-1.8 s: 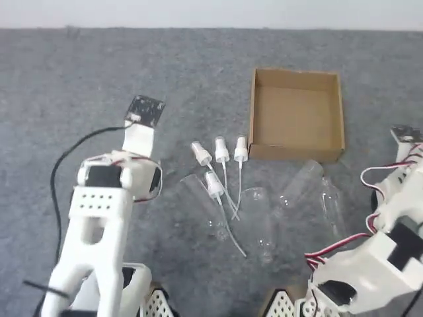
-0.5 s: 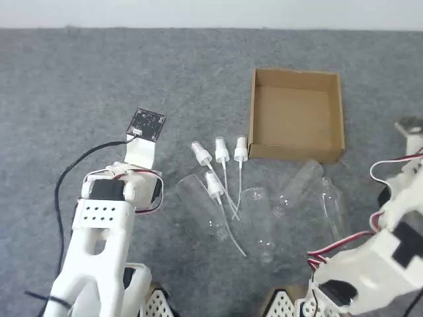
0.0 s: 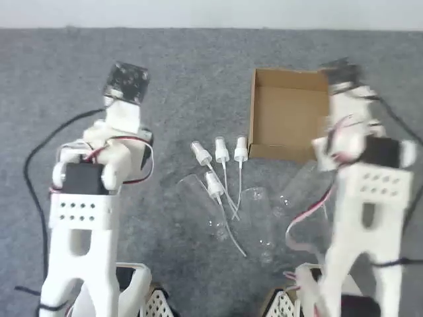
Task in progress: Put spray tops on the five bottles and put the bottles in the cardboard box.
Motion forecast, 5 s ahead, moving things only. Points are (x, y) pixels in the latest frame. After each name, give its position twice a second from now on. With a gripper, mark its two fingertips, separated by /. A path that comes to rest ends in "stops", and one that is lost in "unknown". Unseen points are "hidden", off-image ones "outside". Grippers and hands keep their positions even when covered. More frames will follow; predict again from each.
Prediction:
white spray top: hidden (149, 165) (149, 165) (146, 163) (143, 153) (136, 108) (138, 90) (149, 106) (156, 110) (164, 119) (177, 133)
clear plastic bottle: hidden (273, 160) (260, 165) (248, 168) (230, 175) (219, 187) (211, 193) (210, 193) (210, 193) (206, 181) (202, 169)
left gripper: (133, 134)/(148, 137) (151, 128)/(167, 129) (151, 127)/(167, 129) (146, 124)/(163, 126) (139, 113)/(158, 114) (117, 69)/(139, 64) (111, 51)/(134, 44) (123, 69)/(146, 63) (133, 76)/(154, 69) (142, 87)/(162, 81) (153, 103)/(176, 99)
right gripper: (325, 144)/(354, 135) (260, 163)/(286, 151) (246, 170)/(270, 155) (232, 173)/(256, 156) (211, 180)/(235, 160) (195, 190)/(220, 168) (183, 195)/(210, 172) (182, 193)/(208, 170) (182, 193)/(208, 170) (178, 180)/(204, 156) (175, 166)/(199, 140)

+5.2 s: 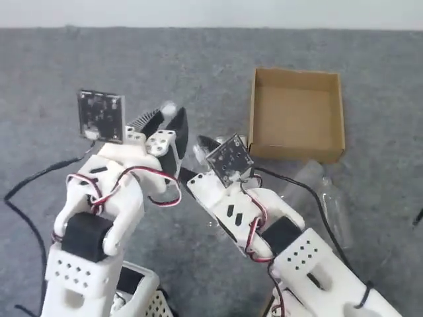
white spray top: (182, 139) (187, 142) (190, 145) (194, 145) (188, 128) (179, 108) (205, 125) (281, 53) (283, 54) (281, 59) (280, 63)
clear plastic bottle: (202, 166) (206, 168) (208, 168) (209, 169) (202, 153) (193, 133) (211, 148) (282, 75) (282, 73) (280, 78) (279, 81)
left gripper: (159, 110)/(183, 107) (138, 88)/(165, 88) (151, 98)/(176, 100) (125, 92)/(150, 91) (140, 117)/(172, 129) (167, 149)/(207, 178) (169, 149)/(211, 176) (158, 153)/(190, 158) (148, 146)/(153, 147) stops
right gripper: (174, 163)/(198, 136) (177, 163)/(204, 140) (178, 164)/(206, 143) (182, 163)/(211, 143) (178, 149)/(207, 130) (172, 131)/(202, 115) (187, 139)/(219, 125) (260, 63)/(292, 62) (266, 63)/(295, 63) (266, 71)/(294, 70) (265, 77)/(293, 75)

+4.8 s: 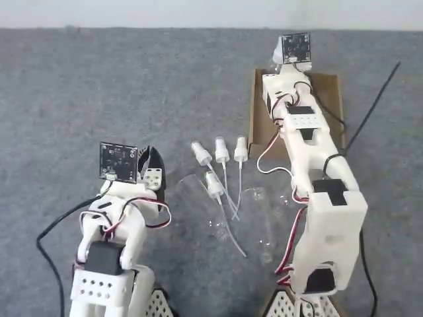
clear plastic bottle: (335, 213) hidden hidden hidden (335, 213) (335, 213) (335, 213) (337, 214) (354, 225) (393, 213) (396, 211)
left gripper: (148, 146)/(153, 147) (148, 146)/(153, 147) (148, 146)/(153, 147) (148, 146)/(153, 147) (148, 146)/(152, 147) (148, 146)/(152, 147) (148, 147)/(153, 147) (149, 148)/(153, 149) (149, 148)/(153, 149) (164, 149)/(173, 152) (191, 148)/(205, 149)
right gripper: (266, 76)/(293, 74) (264, 78)/(293, 76) (263, 79)/(295, 76) (263, 74)/(302, 71) (269, 69)/(314, 66) (292, 100)/(337, 95) (315, 161)/(356, 156) (320, 203)/(350, 202) (345, 223)/(371, 223) (378, 223)/(406, 221) (388, 218)/(415, 214)

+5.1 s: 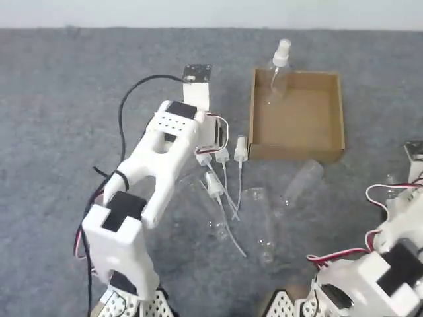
white spray top: (211, 170) (211, 170) (214, 173) (204, 176) (201, 178) (201, 174) (201, 174) (201, 174) (211, 176) stops
white spray top: (221, 204) (221, 204) (220, 205) (197, 212) (193, 213) (194, 213) (194, 213) (194, 213) (216, 202) stops
clear plastic bottle: (202, 206) (202, 206) (201, 207) (179, 223) (179, 223) (179, 223) (179, 223) (179, 223) (202, 211) stops
left gripper: (197, 148)/(211, 149) (192, 148)/(208, 147) (198, 163)/(214, 162) (199, 161)/(214, 161) (196, 155)/(210, 156) (184, 123)/(197, 124) (153, 137)/(165, 141) (137, 208)/(148, 214) (161, 209)/(171, 216) (164, 172)/(178, 174) (186, 163)/(203, 160)

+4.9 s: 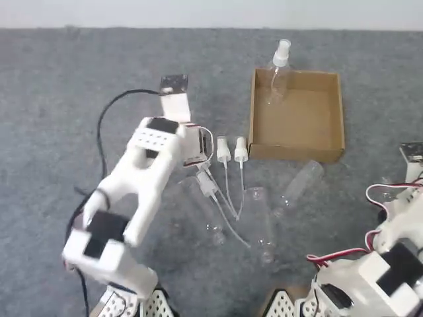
white spray top: (211, 176) (208, 177) (206, 158) (180, 122) hidden hidden hidden (165, 192) (165, 194) (161, 196) (152, 194)
clear plastic bottle: (202, 211) (194, 214) (181, 222) (172, 227) (172, 227) (185, 231) (201, 225) (204, 224) stops
left gripper: (184, 162)/(202, 160) (192, 162)/(207, 158) (195, 142)/(209, 138) (173, 104)/(187, 103) (99, 136)/(111, 139) (144, 187)/(155, 190) (152, 182)/(163, 185) (159, 175)/(172, 177) (160, 175)/(174, 177) (157, 178)/(171, 181) (153, 177)/(166, 182)

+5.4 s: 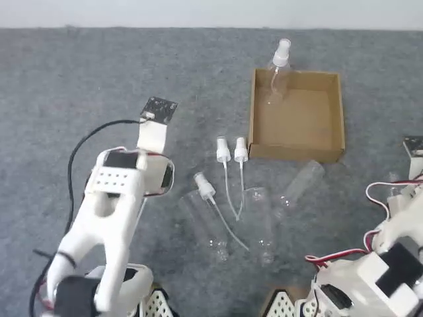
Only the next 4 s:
clear plastic bottle: (399, 208) (399, 207) hidden hidden hidden (238, 178) (209, 185) (203, 187) (204, 189)
white spray top: (149, 185) (150, 191) (150, 193) hidden hidden (102, 119) (106, 106) (131, 116) (162, 131)
left gripper: (149, 171)/(162, 175) (149, 179)/(162, 182) (149, 182)/(162, 185) (149, 170)/(162, 173) (143, 143)/(158, 146) (88, 97)/(113, 91) (74, 78)/(102, 69) (104, 87)/(129, 80) (141, 102)/(163, 98)
right gripper: (388, 212)/(418, 208) (383, 196)/(416, 192) (378, 194)/(408, 187) (376, 171)/(404, 165) (352, 140)/(381, 134) (238, 171)/(264, 152) (183, 183)/(209, 161) (174, 185)/(199, 161) (173, 186)/(197, 161)

